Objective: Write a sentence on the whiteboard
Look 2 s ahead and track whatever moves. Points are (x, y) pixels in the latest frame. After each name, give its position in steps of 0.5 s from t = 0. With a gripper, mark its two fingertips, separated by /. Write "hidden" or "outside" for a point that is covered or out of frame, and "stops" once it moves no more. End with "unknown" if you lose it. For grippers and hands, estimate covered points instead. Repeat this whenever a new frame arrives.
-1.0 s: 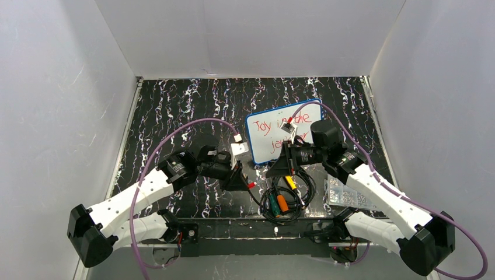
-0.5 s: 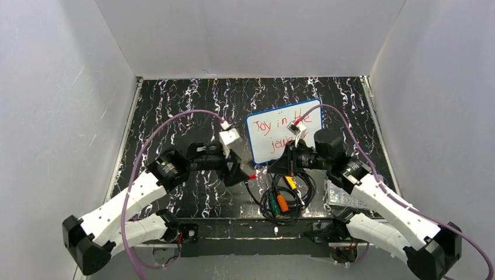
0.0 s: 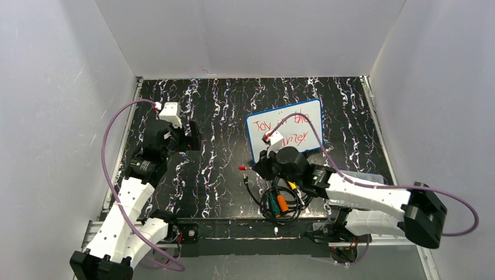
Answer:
white marker with red ink: (254, 169) (242, 166) (230, 163) (225, 162) (225, 162)
red marker cap: (243, 168) (232, 162) (221, 156) (217, 153) (217, 153)
robot's left gripper: (178, 134)/(202, 135) (167, 137)/(192, 134) (167, 137)/(192, 135) (164, 136)/(189, 133) (160, 134)/(186, 131)
robot's right gripper: (253, 166)/(255, 165) (231, 158)/(232, 157) (217, 161)/(235, 150) (267, 128)/(287, 123) (318, 125)/(342, 127)

